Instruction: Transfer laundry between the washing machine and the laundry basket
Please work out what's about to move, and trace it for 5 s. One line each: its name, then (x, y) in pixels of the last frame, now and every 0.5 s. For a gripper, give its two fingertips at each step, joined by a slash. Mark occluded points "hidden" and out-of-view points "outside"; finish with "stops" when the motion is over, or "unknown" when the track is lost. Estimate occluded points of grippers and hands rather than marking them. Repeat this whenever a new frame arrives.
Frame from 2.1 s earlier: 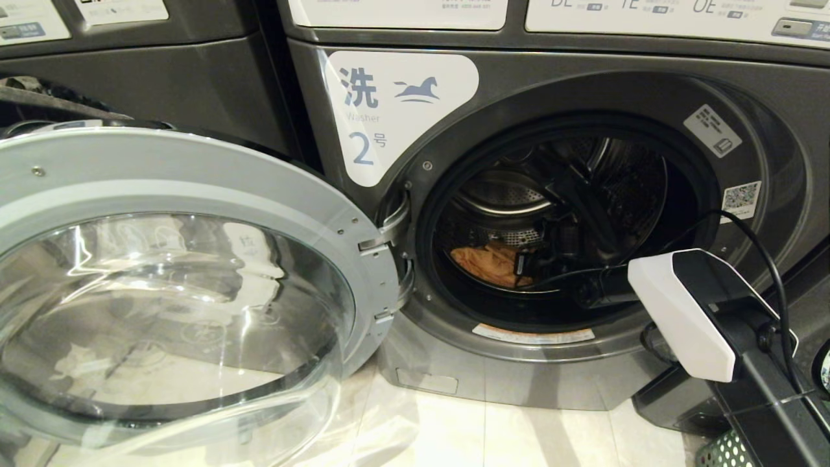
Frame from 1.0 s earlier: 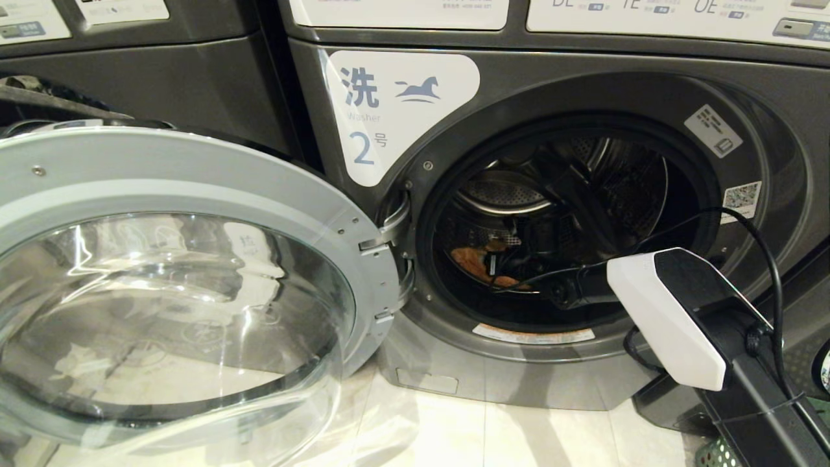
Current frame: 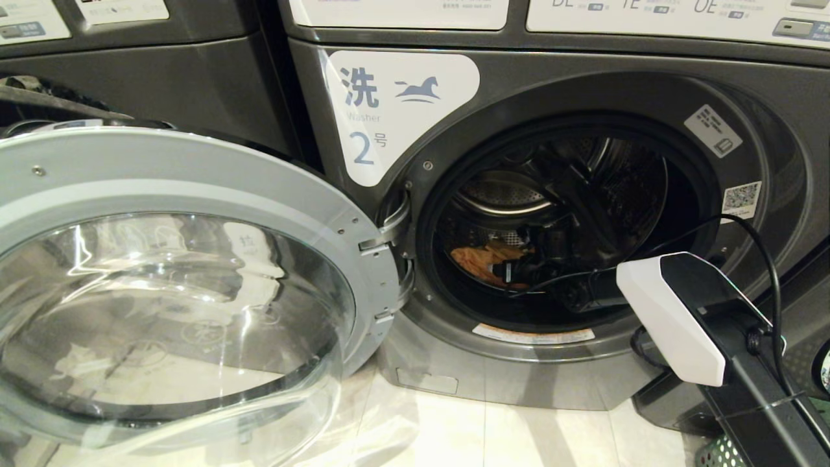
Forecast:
robot's right gripper: (491, 259)/(527, 258) (492, 264)/(528, 261) (492, 266)/(528, 262) (495, 263)/(532, 261) (495, 260)/(532, 260) (492, 260)/(530, 259) (494, 263)/(532, 263) (503, 266)/(523, 266) (514, 253)/(516, 253) (518, 227)/(519, 227) (529, 236)/(531, 235)

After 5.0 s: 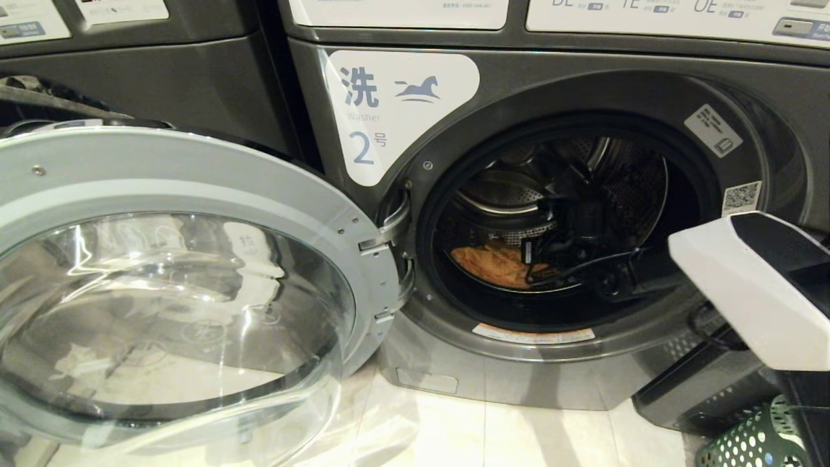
orange-yellow garment: (499, 265) (499, 265) (499, 265) (500, 266) (578, 282) (631, 296) stops
round glass washer door: (171, 298) (171, 298) (171, 298) (173, 298) (269, 266) (346, 252) stops
robot's right gripper: (529, 236)/(531, 235) (565, 272)/(567, 271) (604, 319)/(607, 318) (610, 322)/(612, 321) (617, 319)/(619, 318) (648, 306)/(651, 306) (662, 313)/(664, 313) (634, 289)/(637, 289) (626, 282)/(660, 288) (605, 271)/(649, 280) (591, 283)/(635, 297)

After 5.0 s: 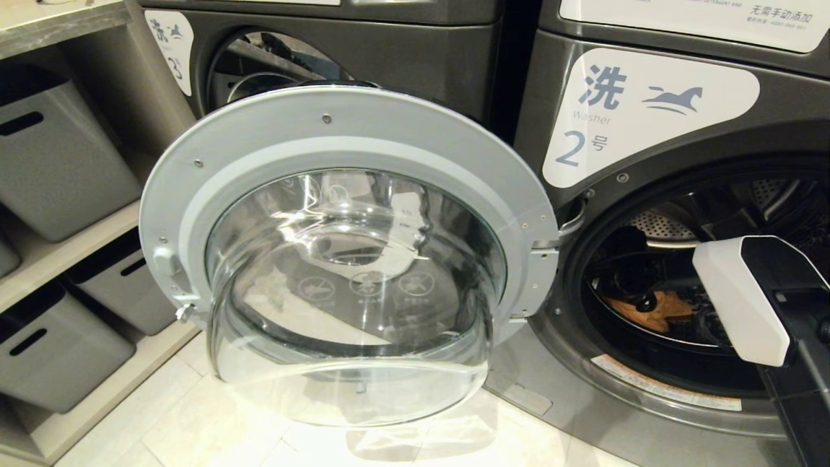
orange-yellow garment: (634, 297) (634, 297) (634, 297) (637, 297) (640, 299) (664, 312) (701, 330) (733, 360) (764, 427) (766, 449) (751, 423)
round glass washer door: (349, 250) (349, 250) (349, 250) (349, 250) (349, 250) (349, 250) (349, 250) (349, 250) (349, 250) (308, 261) (195, 299)
robot's right gripper: (591, 283)/(635, 297) (590, 279)/(629, 295) (620, 284)/(622, 285) (638, 264)/(641, 265) (655, 281)/(659, 283) (679, 293)/(683, 294) (734, 331)/(739, 332) outside outside outside outside

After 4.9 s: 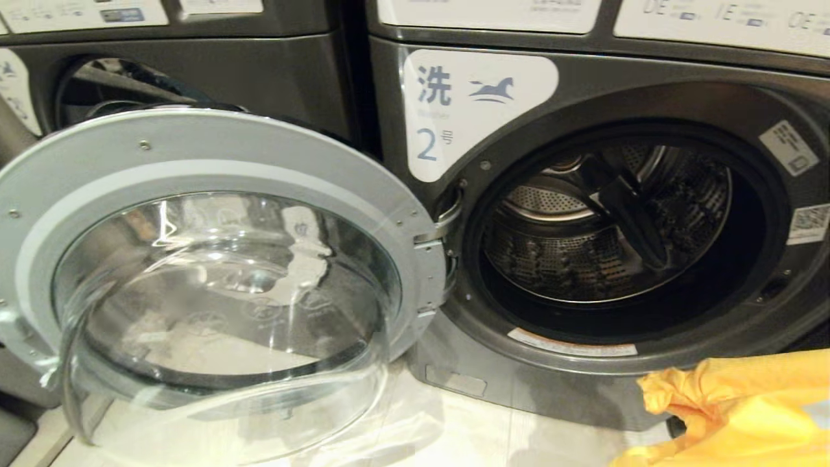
orange-yellow garment: (746, 418) (766, 437) (773, 438) (756, 404) (743, 390) (727, 381) (701, 396) (677, 410) stops
round glass washer door: (218, 285) (132, 337) (77, 371) stops
robot's right gripper: outside outside outside outside outside outside (820, 304)/outside (778, 324)/outside (799, 341)/(827, 344) outside outside

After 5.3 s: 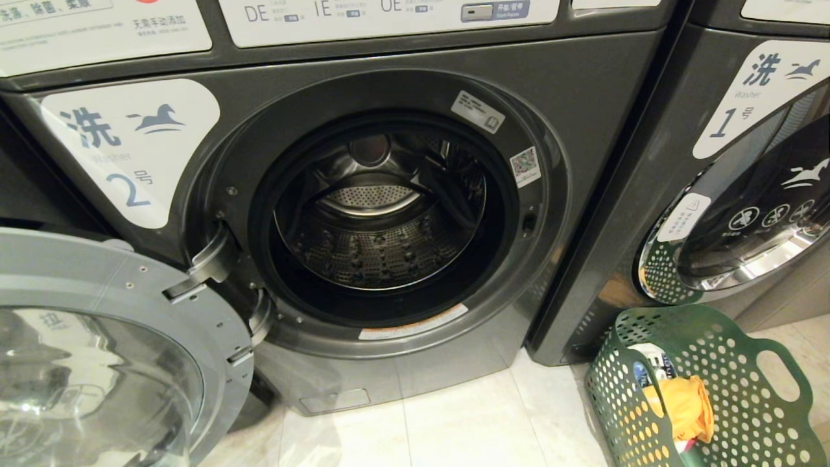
orange-yellow garment: (677, 410) (677, 410) (677, 410) (677, 410) (674, 419) (672, 427) (679, 431) (731, 458) (730, 455) (716, 430) (701, 412)
round glass washer door: (73, 374) (73, 374) (73, 374) (73, 373) (80, 370) (86, 367) (91, 363) (127, 337) (136, 328) (160, 288) (178, 255)

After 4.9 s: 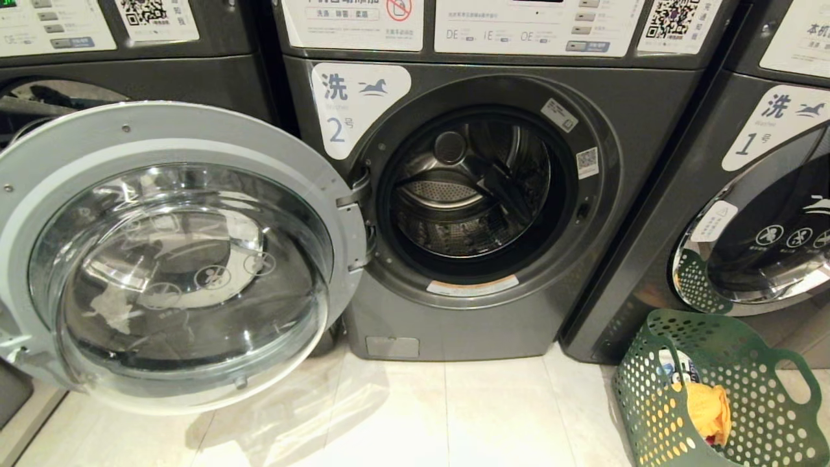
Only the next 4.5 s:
round glass washer door: (178, 256) (177, 253) (176, 253) (175, 253) (173, 269) (198, 303) (331, 282) (464, 260) (492, 223) (476, 211)
robot's left gripper: outside outside outside (48, 86)/(51, 86) (90, 129)/(92, 129) (111, 166)/(114, 165) (234, 218)/(236, 217) (455, 214)/(457, 215) (521, 151)/(523, 152) (499, 137)/(502, 138)

